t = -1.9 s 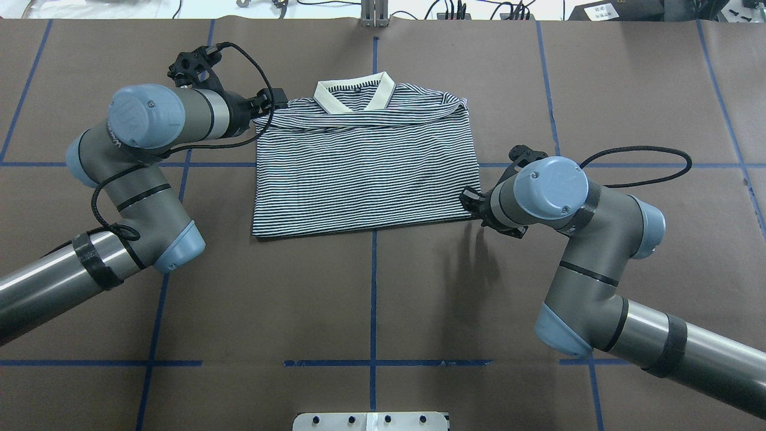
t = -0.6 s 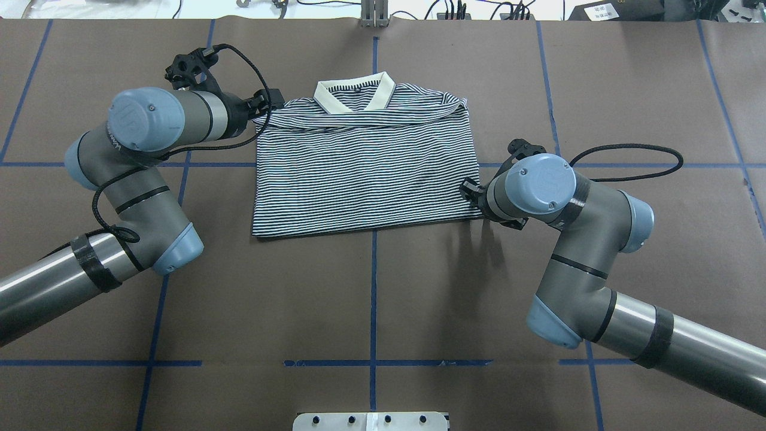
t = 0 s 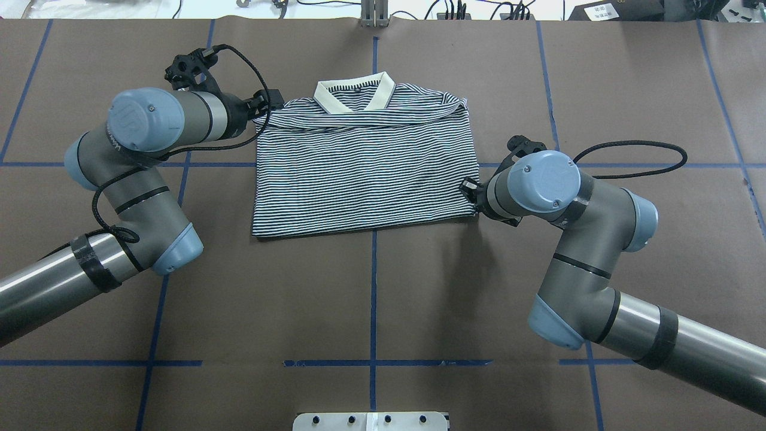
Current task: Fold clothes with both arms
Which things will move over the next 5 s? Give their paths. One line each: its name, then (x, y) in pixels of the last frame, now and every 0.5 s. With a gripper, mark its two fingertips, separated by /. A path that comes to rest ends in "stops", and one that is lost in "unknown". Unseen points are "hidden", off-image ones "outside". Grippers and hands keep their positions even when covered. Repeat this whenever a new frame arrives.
striped shirt with white collar: (364, 160) (377, 188) (395, 229) (413, 271) (421, 290) (421, 290) (421, 290) (421, 290) (421, 290) (406, 280) (391, 269)
robot's left gripper: (246, 124)/(281, 105) (248, 124)/(282, 105) (263, 139)/(298, 118) (282, 189)/(316, 166) (286, 246)/(308, 232) (267, 274)/(299, 256) (267, 278)/(298, 262) (279, 268)/(290, 261) (285, 264)/(285, 264) (276, 261)/(277, 261) (260, 219)/(260, 219)
robot's right gripper: (480, 207)/(480, 207) (490, 266)/(491, 267) (501, 397)/(503, 398) (482, 369)/(523, 387) (487, 256)/(536, 285) (482, 213)/(530, 239) (480, 208)/(527, 234) stops

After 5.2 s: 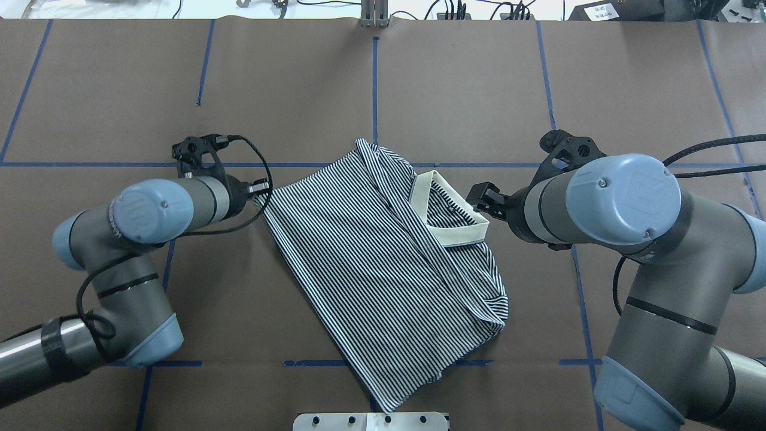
striped shirt with white collar: (385, 266) (355, 233) (342, 219) stops
robot's left gripper: (259, 190)/(260, 189) (265, 103)/(266, 103) (267, 89)/(274, 87) (243, 103)/(259, 98) (236, 109)/(253, 104) stops
robot's right gripper: (480, 206)/(527, 232) (478, 204)/(525, 229) (473, 201)/(520, 227) (430, 194)/(476, 219) (378, 239)/(425, 252) (368, 275)/(415, 281) (374, 296)/(420, 301) (386, 303)/(432, 305) (429, 302)/(475, 298) (439, 291)/(486, 286) (388, 268)/(435, 265)

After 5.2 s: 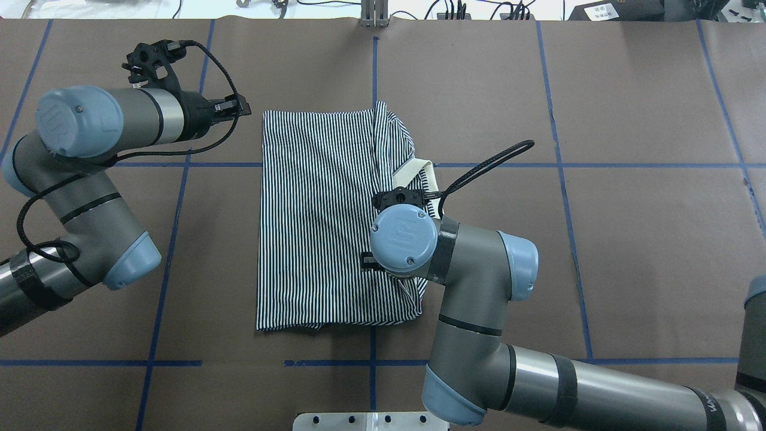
robot's right gripper: (384, 266)/(429, 263) (384, 264)/(429, 260) (392, 256)/(436, 251) (418, 243)/(462, 236) (435, 232)/(479, 224) (405, 249)/(451, 255) (391, 273)/(421, 289) (392, 292)/(416, 308) (400, 294)/(424, 311) (403, 296)/(424, 311) (407, 299)/(422, 309)

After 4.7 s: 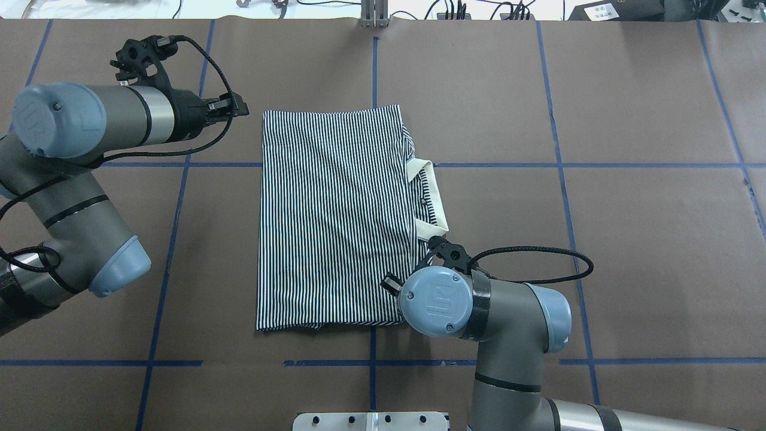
striped shirt with white collar: (342, 219) (342, 219) (342, 219) (342, 219) (342, 219) (342, 219) (342, 219) (342, 219) (342, 219) (345, 221) (366, 249)
robot's left gripper: (230, 114)/(247, 108) (230, 114)/(247, 109) (230, 115)/(247, 109) (238, 146)/(254, 136) (248, 235)/(267, 223) (253, 294)/(274, 282) (256, 320)/(276, 309) (259, 331)/(277, 321) (261, 330)/(273, 324) (270, 326)/(271, 326) (284, 329)/(285, 328)
robot's right gripper: (406, 297)/(423, 309) (411, 301)/(419, 307) (410, 300)/(410, 301) (411, 298)/(412, 299) (414, 299)/(414, 300) (413, 299)/(414, 300) (412, 299)/(413, 300) (412, 299)/(413, 299) (413, 298)/(414, 299) (418, 298)/(419, 299) (449, 325)/(450, 325)

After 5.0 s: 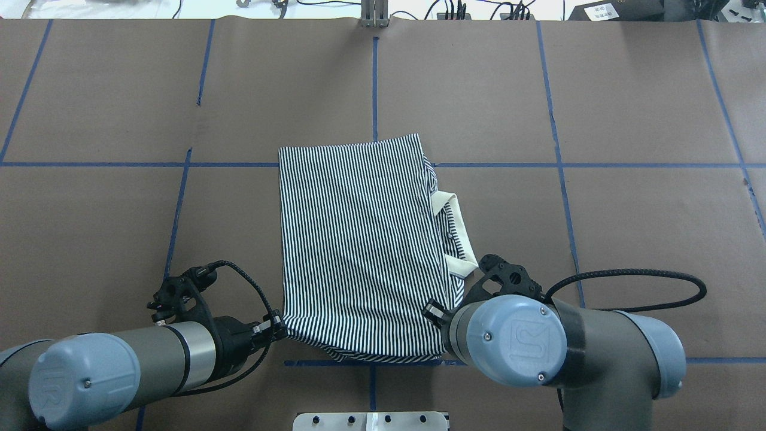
striped shirt with white collar: (367, 250) (376, 262) (375, 233) (373, 222) (372, 212) (371, 206) stops
robot's left gripper: (285, 329)/(285, 329) (296, 333)/(297, 332) (290, 290)/(291, 290) (288, 219)/(289, 218) (287, 176)/(287, 175) (273, 142)/(290, 135) (286, 126)/(304, 117) (321, 167)/(321, 167) (337, 192)/(337, 192) (344, 189)/(344, 189) (327, 141)/(328, 141)
robot's right gripper: (451, 328)/(452, 329) (463, 348)/(463, 349) (461, 273)/(462, 274) (437, 195)/(437, 196) (421, 161)/(421, 162) (416, 123)/(429, 133) (405, 97)/(439, 124) (419, 115)/(455, 143) (427, 122)/(463, 149) stops

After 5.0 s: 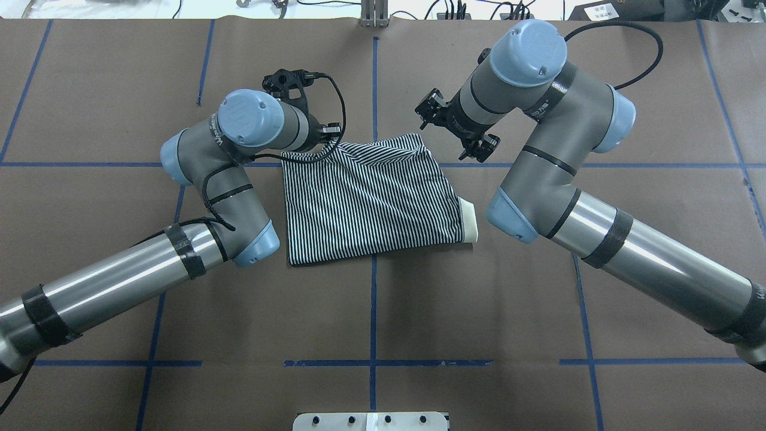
robot's left gripper: (327, 138)/(327, 138) (320, 102)/(320, 101) (280, 95)/(280, 95) (272, 97)/(273, 97) (267, 100)/(268, 100) (259, 105)/(259, 105) (216, 103)/(216, 103) (120, 86)/(121, 86) outside outside outside
robot's right gripper: (425, 127)/(461, 154) (409, 145)/(445, 172) (393, 174)/(415, 191) (382, 174)/(382, 174) (387, 139)/(387, 139) (415, 96)/(415, 96) (486, 75)/(486, 75) (625, 65)/(625, 65) (747, 68)/(761, 69) outside outside

